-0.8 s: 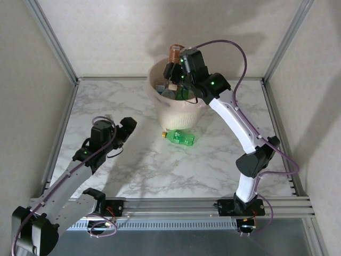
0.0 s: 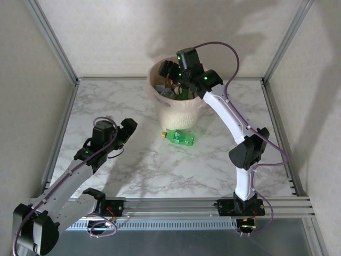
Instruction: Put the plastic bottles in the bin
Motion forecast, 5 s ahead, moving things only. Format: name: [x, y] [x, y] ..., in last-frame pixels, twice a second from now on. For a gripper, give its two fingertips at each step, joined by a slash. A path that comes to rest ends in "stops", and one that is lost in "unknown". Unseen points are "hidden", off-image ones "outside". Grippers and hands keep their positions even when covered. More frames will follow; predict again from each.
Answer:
green bottle with yellow cap: [180, 138] [180, 138] [180, 138] [180, 138] [180, 138] [173, 137] [166, 142] [163, 141] [162, 141] [160, 142] [157, 137]
robot's right gripper: [163, 68]/[178, 76] [178, 95]/[196, 96] [191, 135]/[206, 137] [186, 133]/[200, 134] [183, 136]/[197, 136] [171, 144]/[185, 141] [164, 142]/[180, 138] [159, 150]/[173, 142] [161, 150]/[172, 144] [161, 150]/[171, 145] [155, 153]/[165, 147]

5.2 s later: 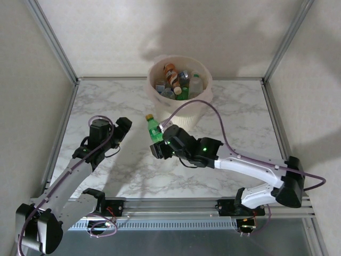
green bottle with yellow cap: [156, 134] [178, 73] [186, 67] [186, 77] [184, 79] stops
robot's left gripper: [117, 133]/[126, 121] [118, 133]/[127, 121] [118, 135]/[127, 123] [118, 135]/[127, 123] [118, 135]/[127, 123] [118, 135]/[127, 123] [117, 131]/[127, 119] [91, 112]/[107, 100] [85, 129]/[103, 119] [89, 127]/[107, 120] [89, 126]/[107, 119]
robot's right gripper: [153, 145]/[164, 139] [169, 83]/[184, 82] [180, 74]/[193, 75] [180, 77]/[197, 77] [180, 77]/[195, 77] [184, 79]/[192, 79] [187, 82]/[205, 83] [222, 119]/[243, 124] [248, 132]/[264, 143] [236, 123]/[254, 128] [233, 122]/[252, 126]

